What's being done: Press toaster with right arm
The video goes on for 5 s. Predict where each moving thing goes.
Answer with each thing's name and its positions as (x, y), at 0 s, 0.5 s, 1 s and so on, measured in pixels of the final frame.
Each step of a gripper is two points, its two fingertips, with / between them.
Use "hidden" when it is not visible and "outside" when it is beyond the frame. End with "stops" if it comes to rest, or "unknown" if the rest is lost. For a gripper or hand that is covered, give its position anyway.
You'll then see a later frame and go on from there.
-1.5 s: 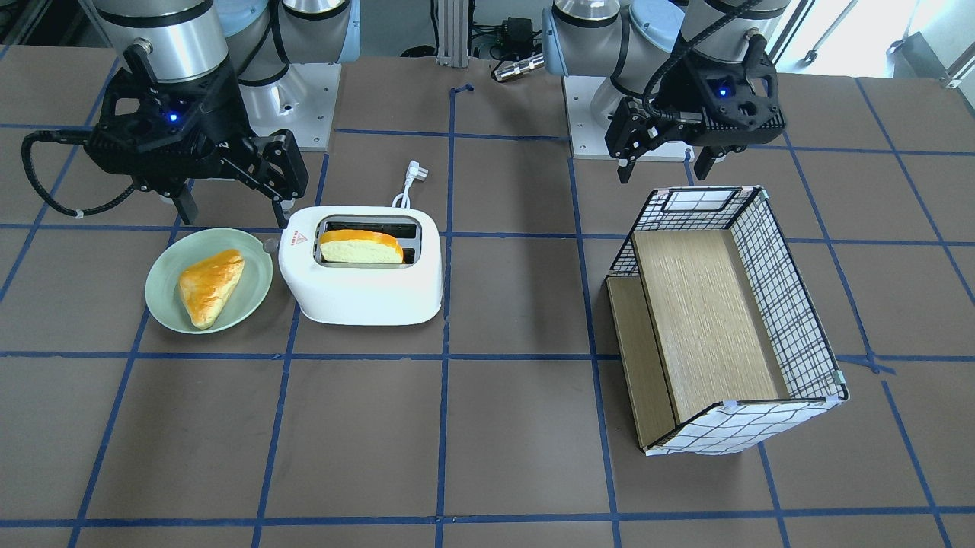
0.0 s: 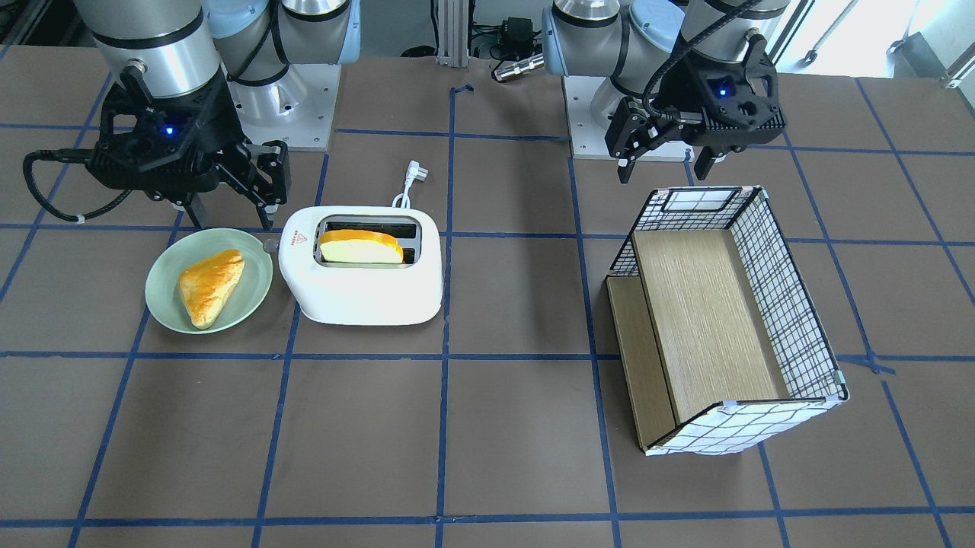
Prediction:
robot's right gripper: (268, 227)/(202, 224) (209, 216)/(203, 216) (236, 211)/(235, 211) (251, 228)/(251, 228) (259, 234)/(258, 234) (260, 240)/(259, 240) (273, 244)/(272, 244) stops

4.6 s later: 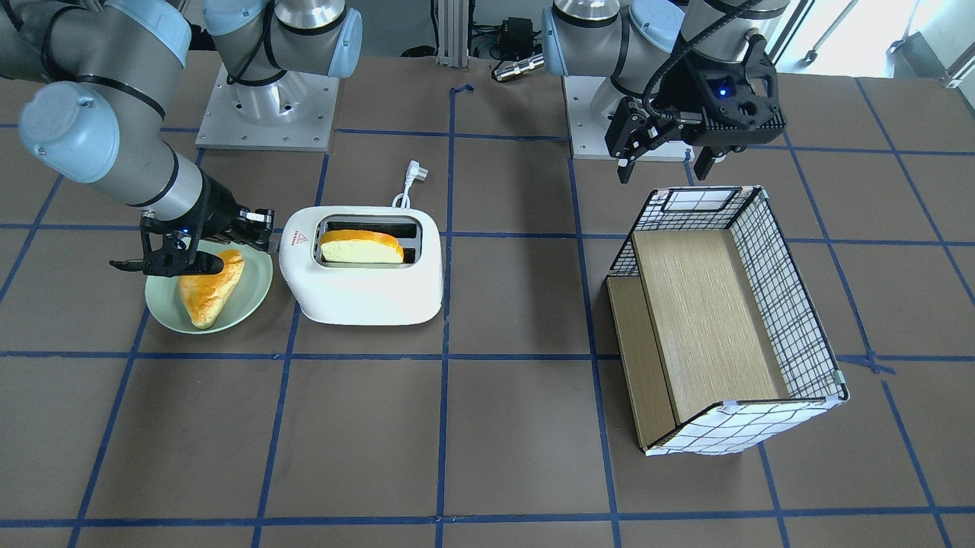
robot's right gripper: (264, 244)/(264, 244) (267, 245)/(267, 245) (270, 248)/(270, 248) (277, 251)/(277, 251) (277, 253)/(276, 253) (272, 252)/(271, 252) (233, 231)/(232, 231) (171, 183)/(171, 183) (203, 181)/(179, 177) (225, 217)/(142, 209) (226, 215)/(141, 208)

